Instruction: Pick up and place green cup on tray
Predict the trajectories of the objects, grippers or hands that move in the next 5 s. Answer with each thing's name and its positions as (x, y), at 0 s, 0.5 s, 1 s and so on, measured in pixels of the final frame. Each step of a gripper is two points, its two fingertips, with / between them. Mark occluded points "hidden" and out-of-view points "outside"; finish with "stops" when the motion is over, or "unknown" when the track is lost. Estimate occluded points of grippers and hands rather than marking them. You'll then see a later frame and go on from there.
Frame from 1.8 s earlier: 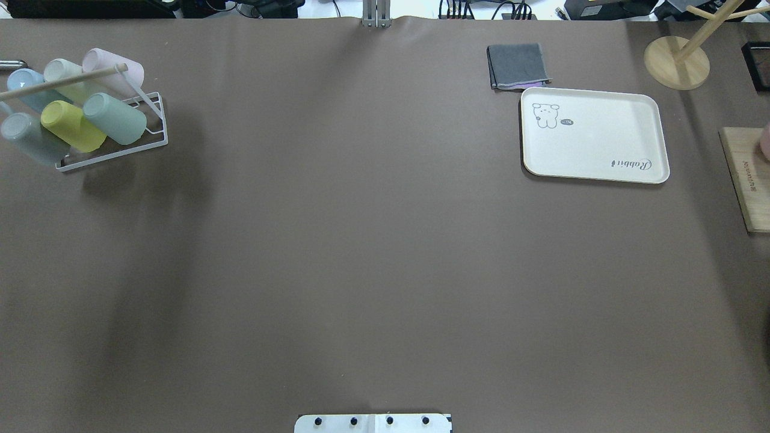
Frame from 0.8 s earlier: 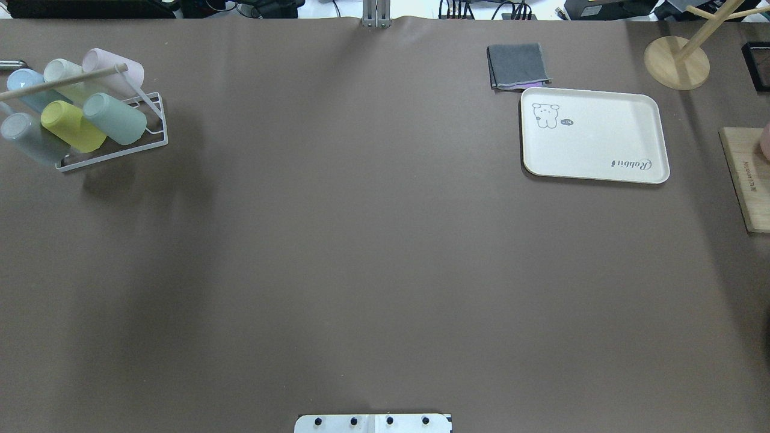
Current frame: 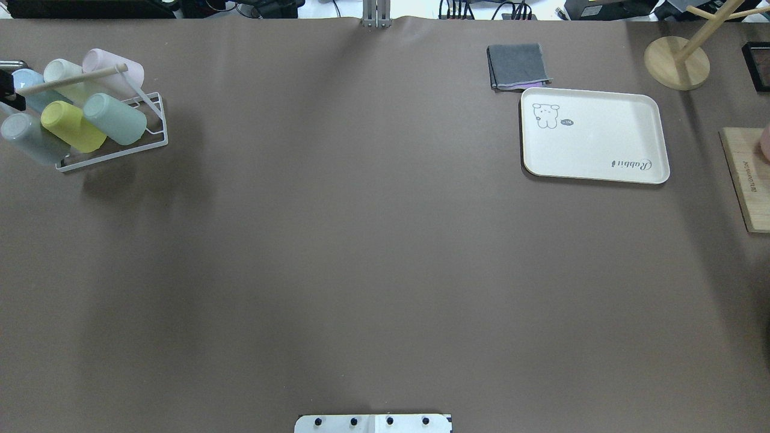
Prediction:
white rabbit tray: (594, 135) (594, 135) (594, 135) (594, 135) (594, 135) (594, 135) (594, 135) (594, 139) (594, 145) (594, 150) (593, 142)
robot's left gripper: outside/(20, 106) (11, 130)/(67, 125) (54, 138)/(108, 155) (86, 124)/(126, 172) (129, 112)/(124, 166) (164, 126)/(130, 162) (144, 139)/(104, 168) (136, 144)/(99, 172) (148, 138)/(111, 163) (139, 125)/(103, 150) (135, 114)/(99, 139)
robot's right gripper: outside outside (719, 153)/(759, 144) (674, 148)/(712, 142) (663, 154)/(698, 151) (655, 154)/(687, 151) (653, 153)/(681, 150) (657, 153)/(672, 151) (659, 152)/(670, 151) (662, 152)/(665, 152) (662, 146)/(664, 146)

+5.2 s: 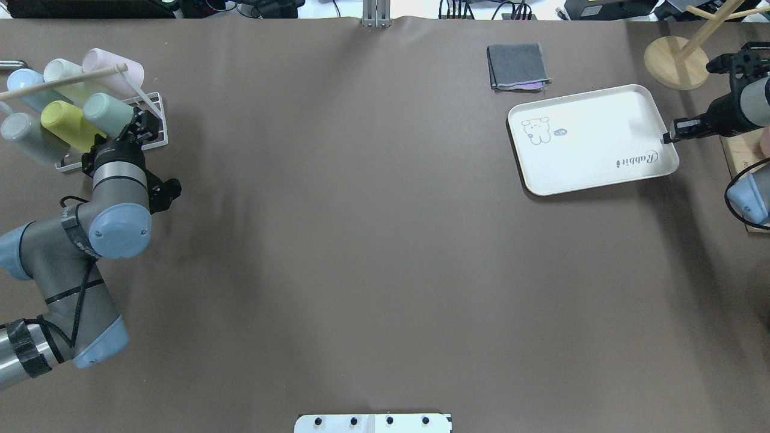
green cup: (114, 117) (114, 113) (114, 112) (115, 110) (116, 109) (116, 107) (116, 103) (113, 99) (94, 89) (77, 78) (85, 73)
white rabbit tray: (593, 140) (588, 120) (536, 109) (450, 148) (396, 194) (383, 204) (376, 208) stops
robot's left gripper: (138, 111)/(102, 136) (138, 99)/(102, 124) (140, 96)/(105, 120) (144, 95)/(110, 119) (140, 96)/(110, 118) (140, 96)/(111, 116) (142, 92)/(114, 110) (136, 88)/(106, 105) (123, 81)/(91, 98) (110, 67)/(78, 86) (113, 48)/(90, 74)
robot's right gripper: (665, 140)/(667, 139) (673, 117)/(675, 117) (621, 114)/(623, 115) (520, 168)/(522, 168) (468, 206)/(471, 207) (454, 215)/(456, 215) (450, 215)/(452, 215) (447, 215)/(450, 215) (446, 210)/(463, 211) (471, 170)/(511, 176) (572, 166)/(617, 163)

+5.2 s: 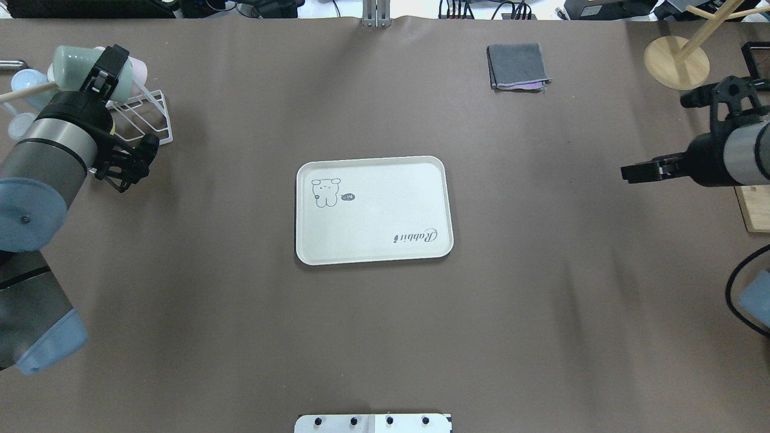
green cup: (91, 72) (151, 100) (203, 124) (250, 157) (304, 179) (339, 194) (360, 195) (369, 192) (374, 188) stops
robot's left gripper: (122, 52)/(105, 82) (170, 75)/(178, 115) (207, 99)/(226, 137) (257, 138)/(280, 170) (299, 158)/(325, 185) (334, 177)/(361, 202) (355, 175)/(383, 197) (361, 171)/(389, 193) stops
robot's right gripper: (616, 172)/(662, 162) (761, 179)/outside outside outside outside outside outside outside outside stops

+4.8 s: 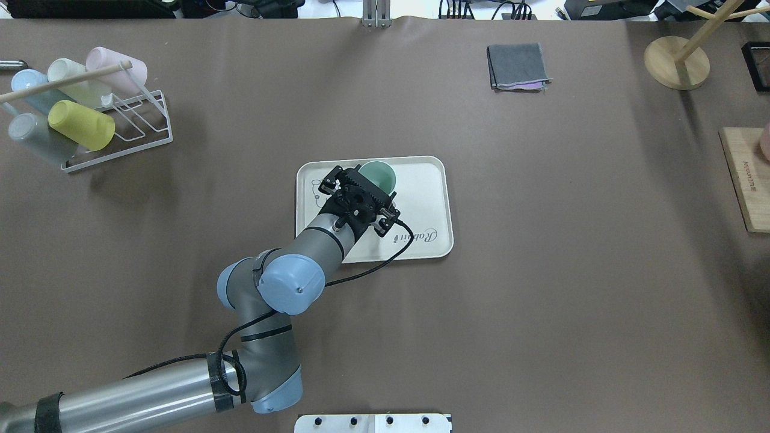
robot's left gripper: (360, 169)/(391, 194) (358, 166)/(393, 193) (350, 152)/(387, 181) (322, 117)/(362, 146) (251, 61)/(296, 88) (117, 3)/(168, 23) outside outside outside outside outside

